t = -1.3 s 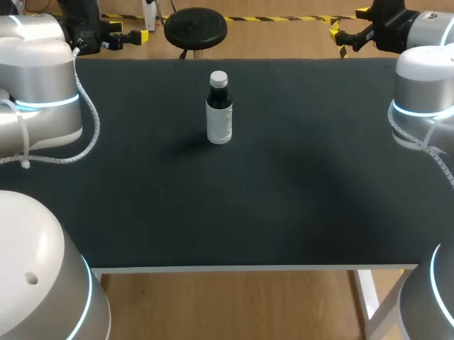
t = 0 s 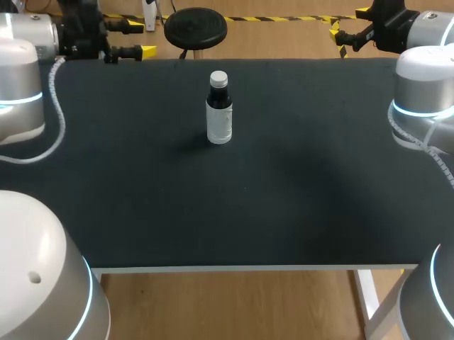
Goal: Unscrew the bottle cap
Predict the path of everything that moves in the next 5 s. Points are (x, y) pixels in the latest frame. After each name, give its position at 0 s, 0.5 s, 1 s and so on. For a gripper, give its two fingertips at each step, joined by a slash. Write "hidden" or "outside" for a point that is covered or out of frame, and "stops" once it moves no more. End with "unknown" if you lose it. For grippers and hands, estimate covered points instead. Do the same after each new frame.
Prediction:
robot's left gripper: (145, 28)/(155, 47) (145, 27)/(152, 46) (169, 48)/(172, 69) (188, 65)/(186, 87) (201, 74)/(197, 95) (212, 80)/(207, 101) (221, 79)/(216, 100) (226, 80)/(221, 101) (228, 82)/(224, 103) (227, 82)/(223, 102) (227, 88)/(224, 97)

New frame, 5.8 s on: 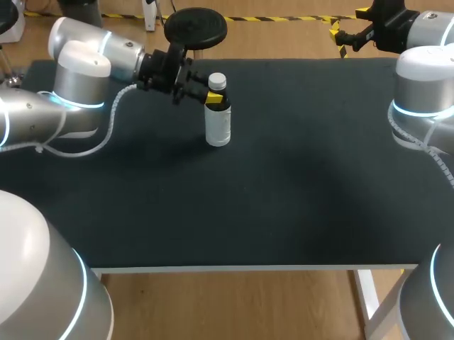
robot's right gripper: (329, 32)/(353, 14) (329, 32)/(353, 14) (317, 38)/(334, 17) (320, 45)/(325, 23) (321, 46)/(321, 24) (288, 54)/(285, 32) (258, 67)/(251, 47) (236, 75)/(227, 57) (232, 76)/(224, 57) (230, 84)/(222, 65) (219, 88)/(212, 69)

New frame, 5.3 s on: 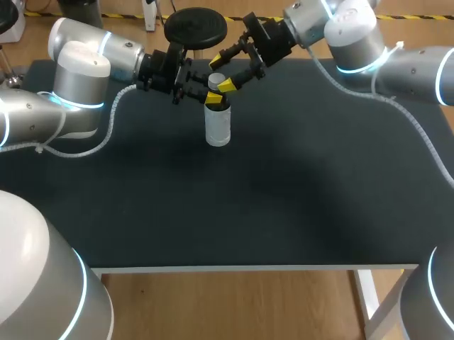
robot's right gripper: (217, 89)/(209, 69) (216, 86)/(211, 73) (217, 85)/(213, 76) (219, 88)/(211, 79) (223, 84)/(212, 76) (224, 84)/(212, 77) (227, 84)/(213, 77) (221, 77)/(216, 74) (233, 74)/(217, 67) (242, 68)/(214, 55) (237, 62)/(214, 50)

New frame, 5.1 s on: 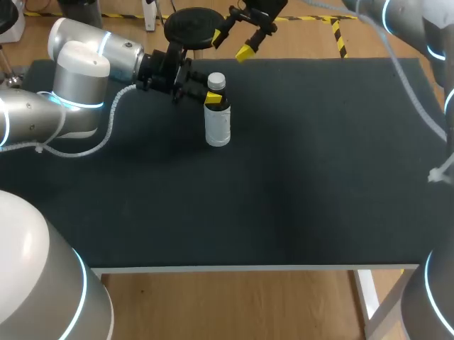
robot's right gripper: (235, 59)/(214, 48) (235, 65)/(217, 51) (234, 65)/(217, 50) (227, 76)/(212, 60) (221, 84)/(209, 66) (217, 89)/(207, 70) (214, 90)/(205, 70) (212, 88)/(206, 75) (211, 87)/(206, 78) (209, 88)/(201, 79) (211, 89)/(201, 82)

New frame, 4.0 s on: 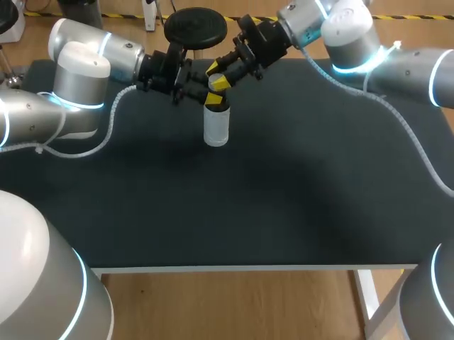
robot's right gripper: (211, 87)/(206, 78) (209, 88)/(201, 79) (211, 89)/(201, 82) (216, 89)/(204, 82) (217, 89)/(205, 83) (228, 91)/(198, 79) (221, 89)/(194, 77) (223, 95)/(200, 79) (223, 95)/(205, 77) (217, 94)/(204, 74) (215, 93)/(207, 71)

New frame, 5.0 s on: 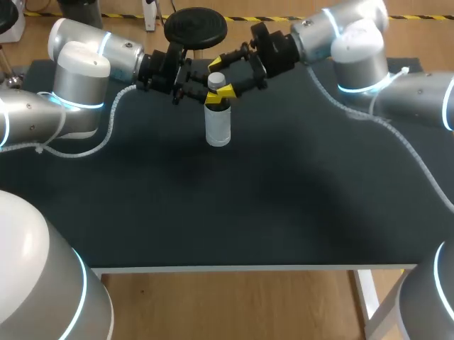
white bottle cap: (216, 80) (217, 81) (217, 81) (218, 81) (218, 81) (218, 81) (218, 81) (216, 80) (217, 74) (238, 72) (271, 103)
robot's right gripper: (215, 93)/(207, 71) (212, 94)/(206, 72) (209, 91)/(205, 74) (207, 85)/(204, 76) (211, 94)/(204, 71) (209, 95)/(203, 72) (207, 87)/(204, 76) (207, 88)/(201, 78) (208, 82)/(199, 73) (238, 78)/(227, 70) (266, 111)/(258, 102)

